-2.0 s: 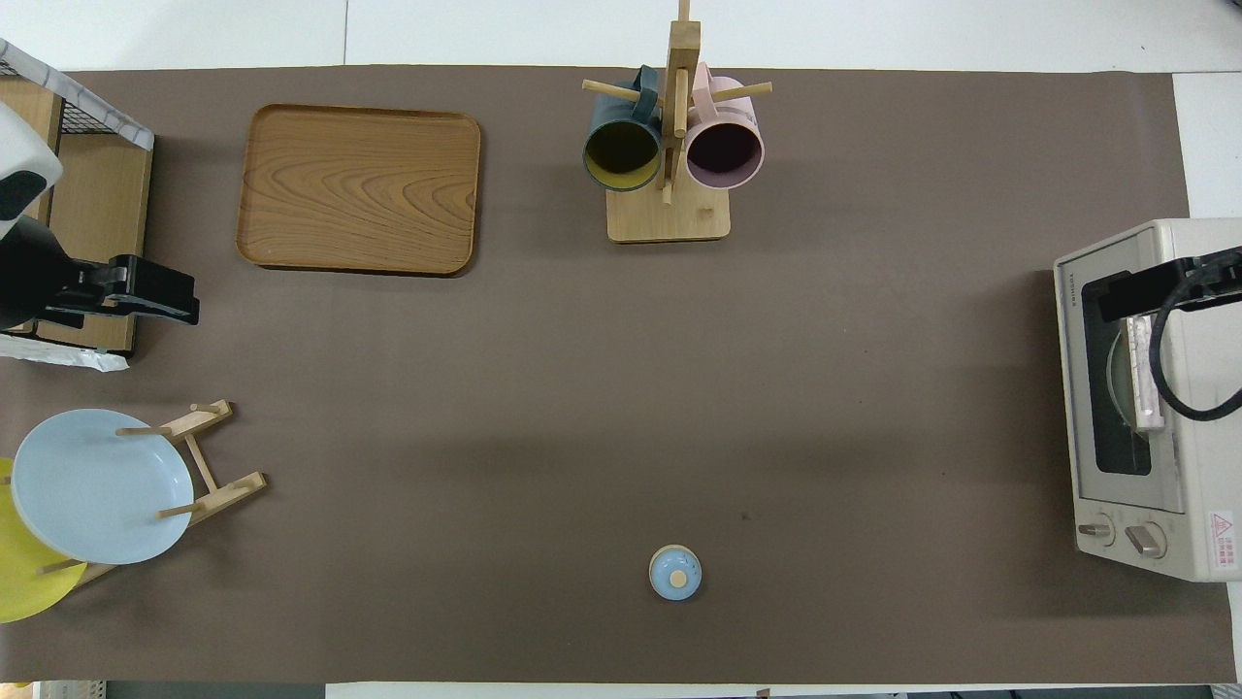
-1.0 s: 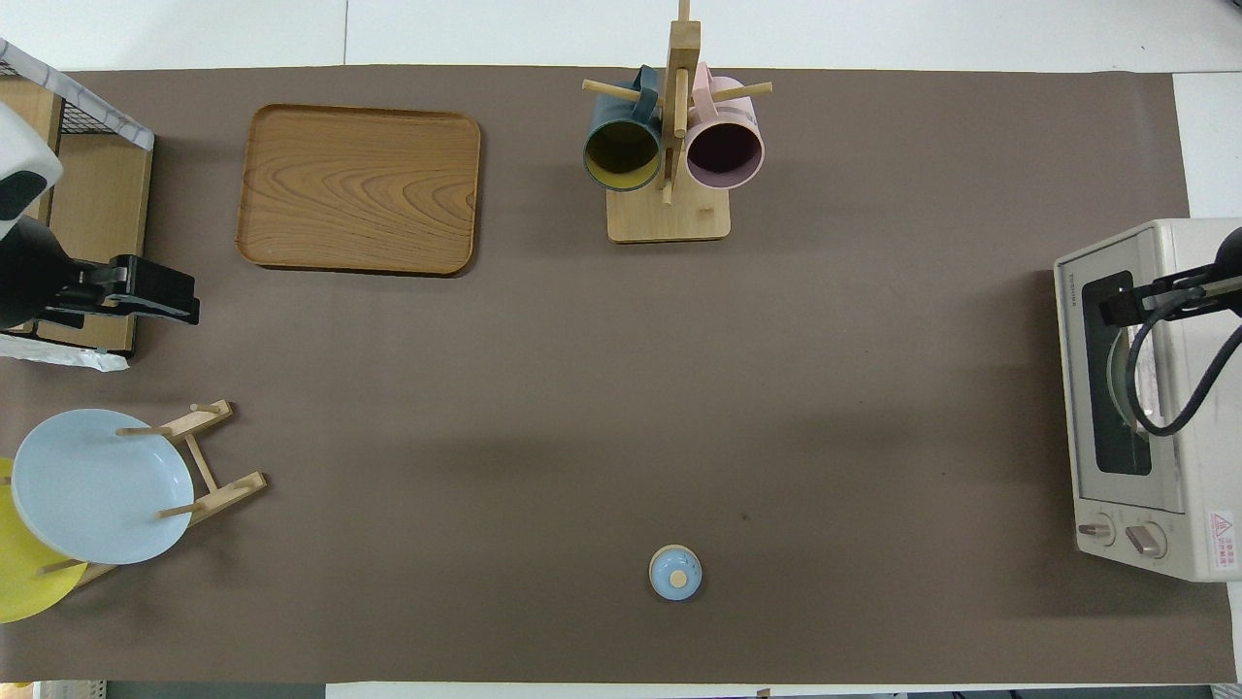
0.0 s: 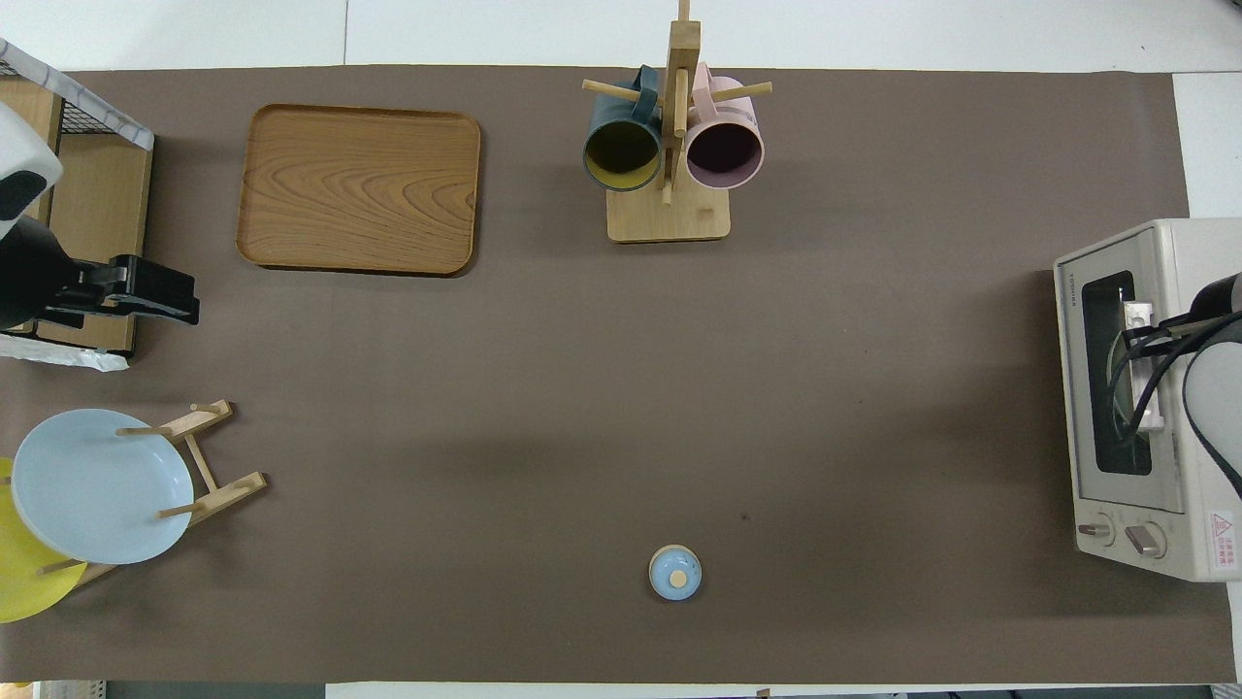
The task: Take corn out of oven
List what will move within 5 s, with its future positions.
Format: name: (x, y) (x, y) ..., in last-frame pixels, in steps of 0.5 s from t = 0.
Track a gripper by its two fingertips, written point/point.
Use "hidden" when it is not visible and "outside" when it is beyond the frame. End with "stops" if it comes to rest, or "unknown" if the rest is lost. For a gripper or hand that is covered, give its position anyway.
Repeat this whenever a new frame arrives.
toaster oven door with glass window: (1120, 369) (1120, 369) (1092, 371) (1043, 375) (1014, 379) stops
yellow corn cob: hidden hidden hidden hidden hidden hidden (1127, 384) hidden hidden hidden (1096, 373)
robot's right gripper: (1139, 347)/(1138, 347) (1137, 347)/(1136, 347) (1080, 348)/(1079, 348) (989, 352)/(988, 352) (938, 356)/(937, 356) (925, 355)/(924, 355) (866, 348)/(865, 348) (1014, 357)/(1003, 358) (1021, 369)/(996, 370) (1033, 371)/(1007, 374) (1036, 378)/(1011, 381)

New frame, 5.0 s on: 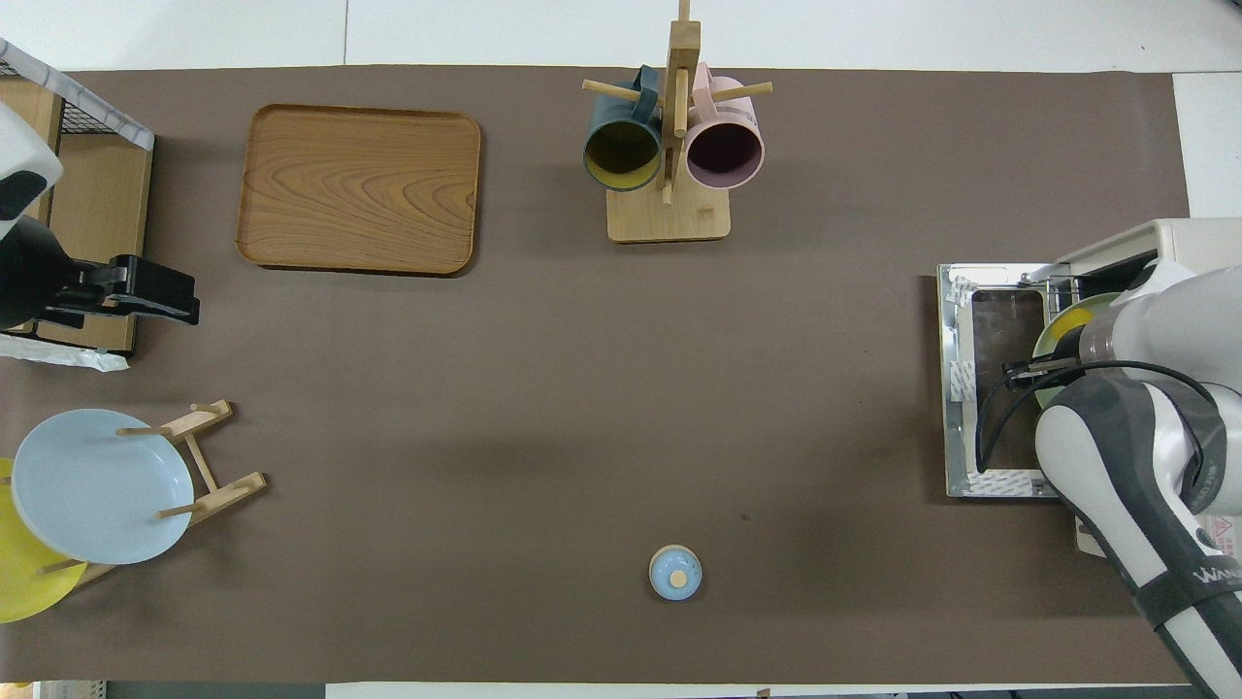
pale green plate: (1106, 365) (1108, 369) (1104, 371) (1104, 371) (1078, 357) hidden (726, 379) (680, 398) (664, 406) stops
yellow corn cob: (1096, 373) (1098, 373) (1096, 375) (1098, 375) (1071, 359) hidden (751, 379) (702, 399) (680, 405) (668, 402) (668, 402)
robot's left gripper: (182, 311)/(72, 317) (182, 311)/(72, 317) (182, 311)/(72, 317) (182, 311)/(72, 317) (182, 311)/(72, 317) (182, 311)/(72, 317) (182, 311)/(72, 317) (182, 311)/(72, 317) (183, 312)/(73, 318) (218, 315)/(111, 318) (457, 358)/(362, 360)
robot's right gripper: (1036, 378)/(1011, 381) (1043, 375)/(1017, 379) (1050, 377)/(1024, 381) (1048, 386)/(1025, 389) (1024, 380)/(1021, 381) (907, 359)/(905, 359) (696, 384)/(694, 384) (607, 397)/(606, 397) (612, 384)/(580, 377) (768, 326)/(736, 323) (883, 359)/(882, 359)

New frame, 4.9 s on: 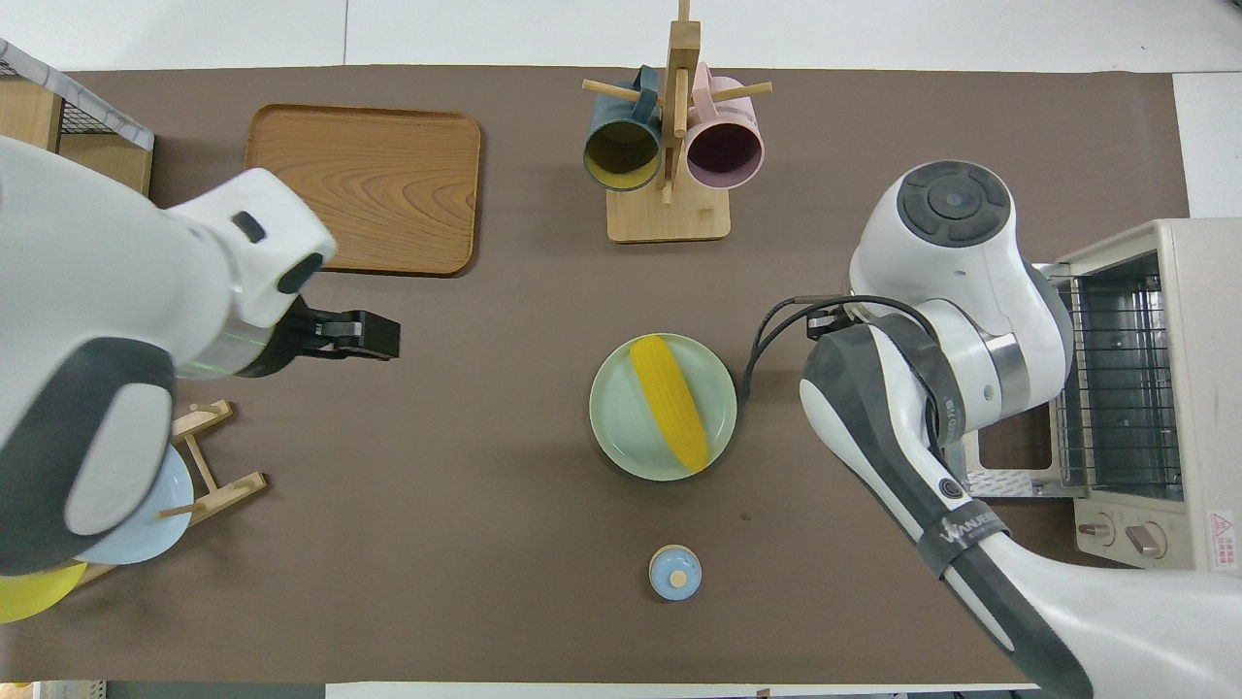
toaster oven door with glass window: (1007, 381) (1007, 381) (1007, 381) (1007, 381) (1022, 378) (1070, 373) (1111, 369) stops
yellow corn cob: (668, 402) (668, 402) (668, 402) (670, 403) (641, 374) (514, 287) (374, 213) (348, 183) stops
robot's left gripper: (392, 348)/(293, 347) (602, 377)/(517, 380) (684, 377)/(613, 391) (694, 377)/(635, 393) (669, 362)/(630, 374) (517, 235)/(474, 251) (376, 188)/(333, 198) (350, 162)/(310, 165) (367, 161)/(329, 163) (370, 155)/(306, 157) (288, 162)/(210, 168)
robot's right gripper: (860, 351)/(859, 351) (905, 371)/(905, 371) (923, 374)/(922, 374) (928, 382)/(928, 382) (937, 381)/(936, 381) (1040, 368)/(1039, 368) (1130, 366)/(1129, 366) (1139, 384)/(1138, 384) (1160, 377)/(1154, 379) (1201, 354)/(1123, 372) (1186, 337)/(1094, 360)

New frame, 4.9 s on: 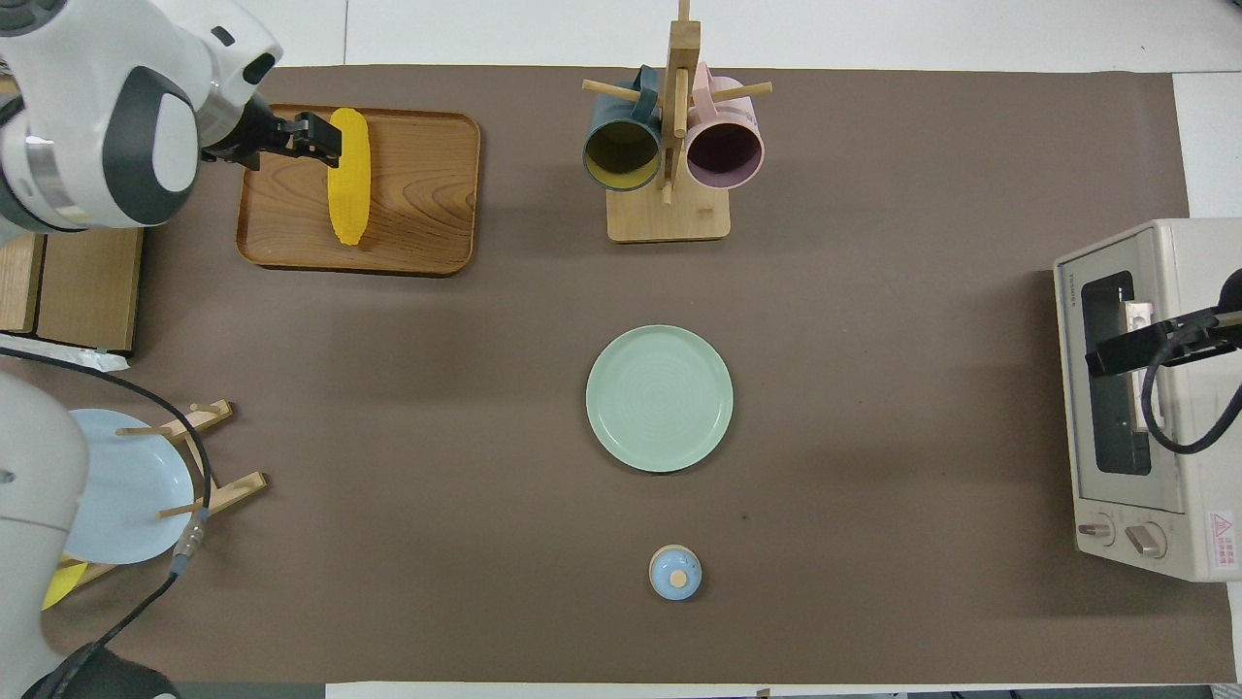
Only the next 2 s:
robot's left gripper: (325, 157)/(251, 160) (190, 210)/(95, 221) (100, 295)/outside (138, 341)/(34, 355) (159, 316)/(55, 328)
robot's right gripper: (1189, 343)/(1098, 364) (1174, 327)/(1079, 350) (1156, 318)/(1059, 334) (1165, 312)/(1067, 328) (1168, 309)/(1069, 325)

